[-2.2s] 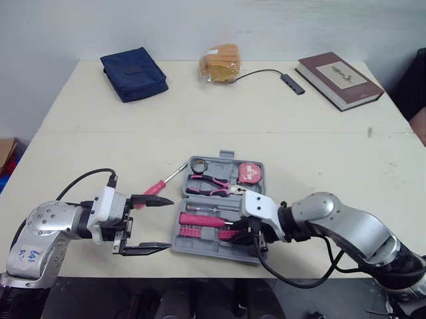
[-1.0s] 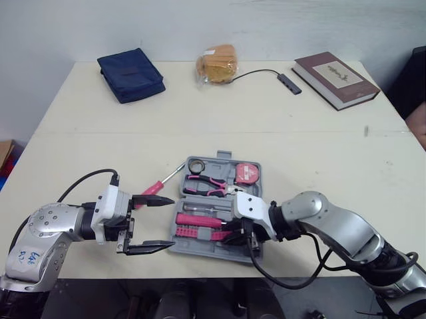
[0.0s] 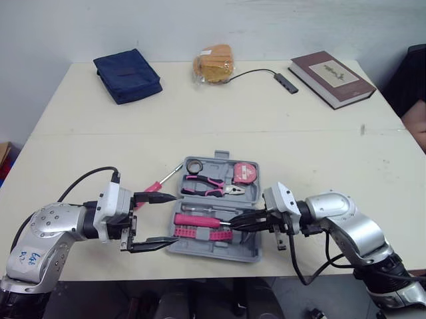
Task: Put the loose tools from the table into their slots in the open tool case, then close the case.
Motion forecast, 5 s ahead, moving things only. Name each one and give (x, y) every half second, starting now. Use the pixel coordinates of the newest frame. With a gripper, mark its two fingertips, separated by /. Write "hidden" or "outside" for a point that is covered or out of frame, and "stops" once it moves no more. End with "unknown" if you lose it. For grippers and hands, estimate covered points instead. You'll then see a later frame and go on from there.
pink-handled screwdriver: (155, 187) (155, 187) (155, 187) (155, 187) (155, 187) (155, 187) (155, 187) (156, 186) (163, 177) (181, 187) (216, 233)
left gripper: (178, 198)/(180, 239) (177, 202)/(179, 243) (149, 197)/(157, 232) (114, 189)/(130, 218) (90, 184)/(112, 206) (108, 184)/(128, 205) (126, 184)/(145, 203) (143, 185)/(158, 199) (153, 179)/(160, 187) (168, 187)/(173, 198) (198, 225)/(200, 239)
right gripper: (228, 223)/(230, 228) (227, 227)/(229, 231) (258, 210)/(256, 220) (297, 188)/(291, 206) (325, 171)/(315, 195) (311, 171)/(301, 199) (296, 171)/(286, 203) (285, 172)/(275, 207) (291, 177)/(280, 212) (302, 187)/(292, 223) (304, 205)/(298, 245)

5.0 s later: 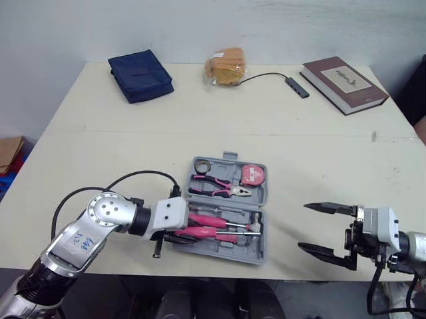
grey tool case: (222, 211) (222, 211) (222, 211) (222, 211) (222, 211) (222, 211) (222, 211) (224, 210) (220, 203) (218, 190) (218, 189)
pink-handled screwdriver: (216, 233) (216, 243) (218, 247) (218, 247) (218, 247) (217, 247) (217, 247) (219, 246) (217, 240) (215, 225) (216, 223)
pink bit holder: (208, 234) (208, 234) (208, 234) (208, 234) (208, 234) (208, 234) (208, 234) (210, 233) (208, 228) (206, 213) (206, 212)
left gripper: (198, 225)/(200, 239) (201, 232)/(203, 247) (215, 217)/(209, 259) (217, 230)/(213, 249) (219, 243)/(218, 247) (219, 240)/(218, 245) (206, 219)/(205, 222) (179, 192)/(179, 195) (187, 192)/(187, 194) (186, 181)/(186, 183) (148, 157)/(168, 173)
right gripper: (304, 205)/(298, 245) (290, 211)/(286, 252) (292, 208)/(287, 248) (293, 212)/(287, 251) (294, 215)/(289, 253) (296, 212)/(289, 249) (291, 203)/(284, 229) (267, 209)/(267, 211) (256, 197)/(256, 199) (252, 186)/(252, 188) (304, 173)/(285, 189)

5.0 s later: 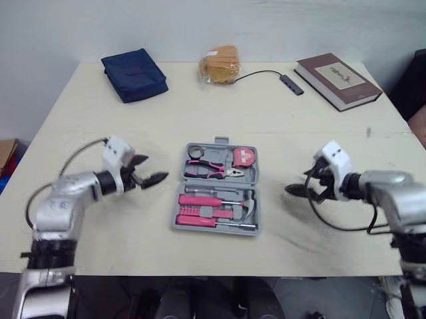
grey tool case: (218, 189) (219, 189) (217, 188) (214, 188) (214, 185) (223, 182) (227, 200) (228, 203) (233, 201) (232, 199) (231, 193)
pink-handled screwdriver: (216, 223) (216, 223) (214, 223) (211, 223) (212, 220) (220, 213) hidden hidden hidden hidden hidden
pink bit holder: (206, 212) (207, 212) (205, 212) (203, 211) (203, 209) (211, 203) hidden hidden hidden hidden hidden
left gripper: (148, 157)/(168, 173) (187, 163)/(186, 165) (190, 163)/(188, 168) (194, 163)/(189, 170) (190, 160)/(184, 176) (188, 156)/(187, 164) (151, 167)/(166, 191) (145, 166)/(155, 177) (187, 159)/(187, 161) (197, 175)/(197, 177) (192, 195)/(192, 197)
right gripper: (304, 173)/(285, 189) (260, 167)/(261, 169) (253, 166)/(254, 170) (246, 166)/(246, 171) (248, 161)/(249, 167) (263, 161)/(259, 165) (298, 169)/(282, 192) (304, 204)/(293, 221) (262, 233)/(262, 236) (254, 220)/(254, 223) (265, 185)/(265, 187)

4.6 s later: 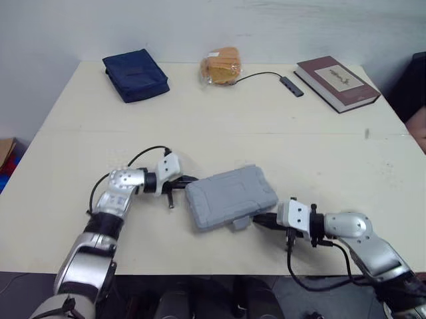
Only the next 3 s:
left gripper: (198, 179)/(198, 181) (192, 190)/(192, 192) (220, 170)/(220, 172) (255, 189)/(255, 191) (245, 188)/(245, 191) (232, 180)/(232, 185) (222, 174)/(222, 180)
right gripper: (253, 217)/(253, 220) (270, 183)/(270, 185) (282, 192)/(281, 194) (263, 202)/(262, 204) (261, 204)/(260, 206) (270, 204)/(269, 207) (277, 205)/(277, 207)

